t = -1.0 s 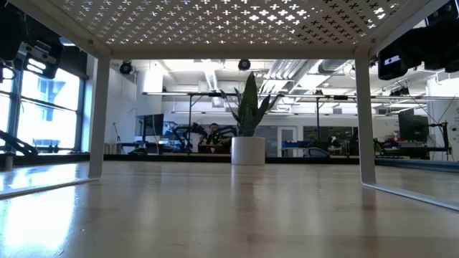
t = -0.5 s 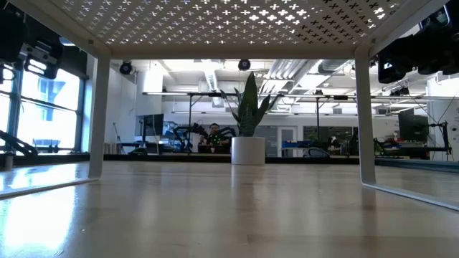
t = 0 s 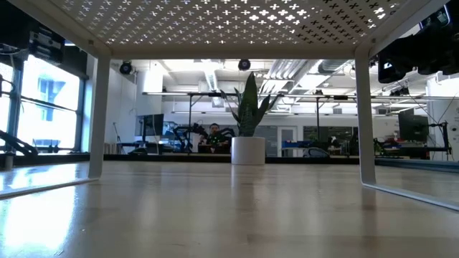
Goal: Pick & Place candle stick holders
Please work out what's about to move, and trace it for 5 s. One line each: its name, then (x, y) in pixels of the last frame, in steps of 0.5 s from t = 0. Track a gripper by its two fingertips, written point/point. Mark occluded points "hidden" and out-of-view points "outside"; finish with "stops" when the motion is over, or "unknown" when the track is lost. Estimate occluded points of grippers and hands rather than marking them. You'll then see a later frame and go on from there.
robot's left gripper: (67, 6)/(67, 6) outside (73, 1)/(73, 1) (84, 1)/(84, 1) (113, 27)/(113, 27) (121, 38)/(121, 38) (131, 51)/(131, 51) stops

